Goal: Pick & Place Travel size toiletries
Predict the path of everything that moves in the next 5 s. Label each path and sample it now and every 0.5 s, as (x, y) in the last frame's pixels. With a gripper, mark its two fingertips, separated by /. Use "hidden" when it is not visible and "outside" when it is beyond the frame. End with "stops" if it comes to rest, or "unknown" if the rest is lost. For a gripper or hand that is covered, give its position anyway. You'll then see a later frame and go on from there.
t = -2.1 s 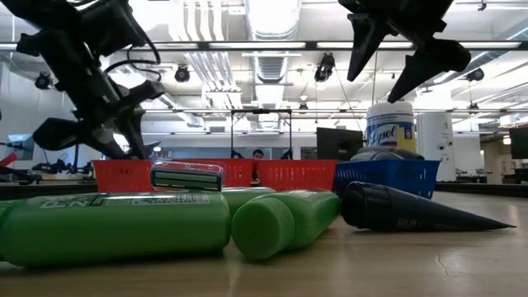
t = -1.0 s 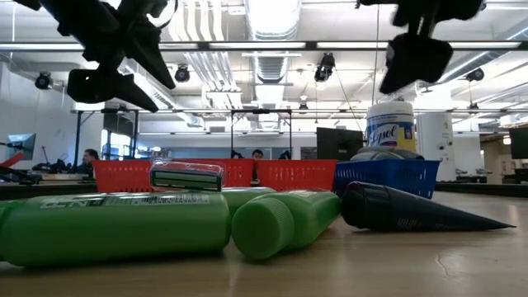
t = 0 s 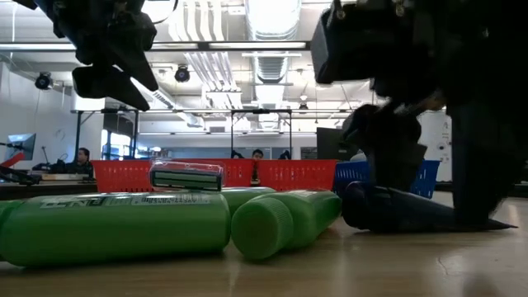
dark navy tube: (414, 210) (416, 210) (325, 111) (261, 40) (241, 21) (226, 19) (219, 15) (218, 14) (219, 14) (216, 19) (214, 24)
robot's left gripper: (147, 106)/(155, 89) (144, 110)/(151, 94) (173, 65)/(164, 45) (193, 37)/(200, 21) (188, 34)/(200, 22) (190, 44)/(201, 33) (196, 47)/(208, 33) (204, 49)/(217, 35) (206, 51)/(218, 37) (217, 43)/(229, 27) (213, 42)/(226, 28)
robot's right gripper: (466, 229)/(387, 226) (404, 223)/(383, 224) (285, 61)/(291, 72) (245, 35)/(251, 45) (235, 12)/(239, 23) (221, 18)/(225, 30) (216, 11)/(220, 23) (214, 8)/(218, 20) (215, 12)/(219, 22) (215, 13)/(219, 23) (214, 14)/(219, 26)

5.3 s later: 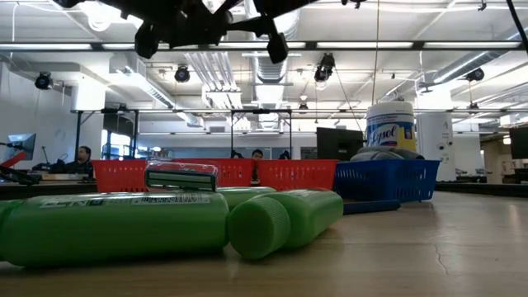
dark navy tube: (213, 26) (191, 55) (157, 113) (152, 148) hidden hidden hidden hidden hidden hidden hidden
blue-handled razor: (351, 208) (351, 208) (351, 208) (351, 208) (351, 208) (351, 208) (352, 204) (354, 183) (356, 162) (287, 130) hidden
robot's left gripper: (216, 39)/(223, 33) (193, 62)/(193, 61) (153, 119)/(153, 118) (144, 154)/(146, 153) (140, 154)/(151, 147) (160, 100)/(166, 92) (154, 100)/(160, 91) (153, 101)/(158, 92) (152, 101)/(157, 93) (152, 94)/(153, 87) (148, 94)/(148, 86)
robot's right gripper: (214, 17)/(218, 28) outside/(219, 31) outside/(231, 42) outside/(231, 41) (213, 3)/(236, 50) (360, 79)/(340, 113) (413, 186)/(358, 187) (394, 234)/(360, 231) (377, 206)/(374, 206) (278, 129)/(282, 132) (277, 128)/(300, 142)

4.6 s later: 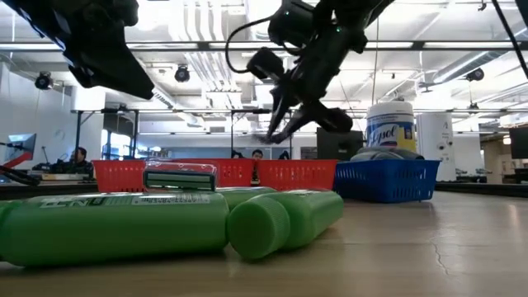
razor with clear cap: (180, 179) (178, 179) (172, 181) (180, 179) (188, 177) (196, 175) (281, 89) (288, 153) hidden hidden hidden
robot's left gripper: (150, 94)/(151, 87) (148, 93)/(147, 85) (162, 101)/(141, 99) (195, 149)/(158, 160) (223, 195)/(182, 210) (188, 199)/(185, 200) (273, 99)/(274, 98) (281, 157)/(285, 154) (270, 163)/(274, 161) (272, 151)/(284, 139) (183, 114)/(167, 93)
robot's right gripper: (267, 135)/(275, 141) (280, 114)/(305, 130) (328, 71)/(350, 99) (380, 48)/(404, 84) (383, 50)/(411, 87) (377, 54)/(398, 82) (384, 38)/(404, 55) (379, 40)/(399, 56) (377, 43)/(396, 57) (376, 42)/(396, 58) (384, 47)/(399, 61)

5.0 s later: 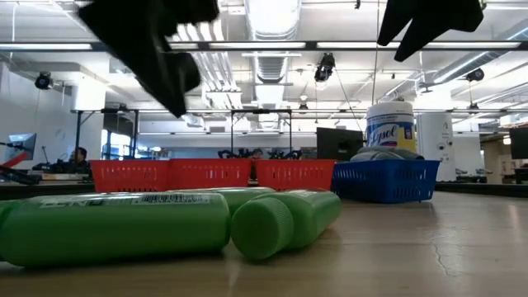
green bottle: (107, 229) (107, 229) (137, 230) (160, 210) (168, 112) (200, 113) hidden hidden hidden hidden hidden
green bottle: (287, 221) (287, 221) (294, 223) (301, 225) (302, 225) (296, 225) (292, 225) (303, 223) (321, 220) (323, 218) (321, 186)
robot's left gripper: (183, 114)/(167, 93) (103, 154)/(26, 118) (125, 226)/(65, 256) (144, 224)/(106, 244) (159, 110)/(159, 104) (189, 137)/(205, 127) (186, 153)/(215, 137) (143, 138)/(158, 121) (117, 116)/(117, 99) (107, 104)/(103, 82) (109, 94)/(102, 71)
robot's right gripper: (384, 47)/(399, 61) (399, 67)/(411, 78) (407, 78)/(417, 87) (408, 77)/(417, 86) (408, 78)/(418, 88) (401, 80)/(413, 89) (391, 68)/(405, 82) (368, 62)/(386, 116) (268, 129)/(353, 170) (256, 220)/(353, 228) (315, 228)/(357, 226)

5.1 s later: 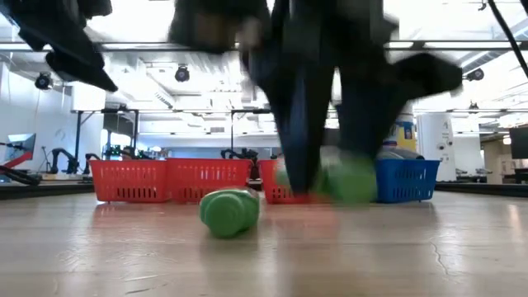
green bottle: (328, 176) (208, 1) hidden hidden (181, 2) (195, 53) (207, 110) (214, 153) (216, 159) hidden hidden
robot's left gripper: (113, 87)/(102, 63) outside outside outside outside (188, 53)/(182, 58) (200, 106)/(194, 112) (207, 144)/(201, 149) (210, 149)/(202, 156) (208, 112)/(196, 127) (139, 47)/(122, 43)
robot's right gripper: (311, 193)/(351, 195) outside outside outside outside outside outside outside outside outside (211, 32)/(321, 104)

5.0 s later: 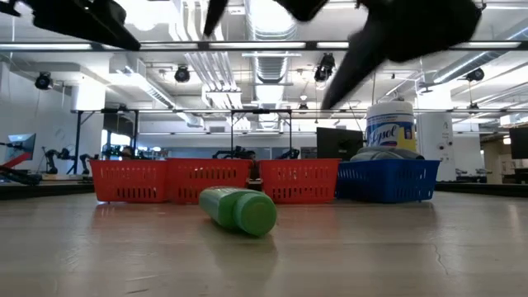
green bottle: (237, 210) (238, 211) (240, 211) (228, 158) (178, 55) (168, 28) (174, 39) (186, 46) (206, 118) (221, 143) (221, 147)
red basket: (208, 181) (208, 181) (208, 181) (208, 181) (208, 181) (208, 181) (208, 181) (208, 181) (208, 181) (220, 181) (226, 181)
robot's left gripper: (139, 47)/(122, 43) (131, 56)/(114, 47) (130, 60)/(114, 49) (114, 73)/(88, 69) (132, 25)/(100, 34) (169, 19)/(143, 39) (171, 31)/(155, 44) (180, 46)/(172, 55) (202, 110)/(199, 114) (204, 157)/(205, 156) (222, 140)/(223, 138)
robot's right gripper: (211, 32)/(321, 104) (183, 165)/(295, 193) (191, 218)/(286, 226) (225, 195)/(258, 198) (160, 15)/(189, 49) (166, 19)/(188, 49) (168, 28)/(189, 56) (177, 25)/(200, 57) (274, 1)/(311, 21) (283, 2)/(323, 22) (287, 5)/(323, 22)

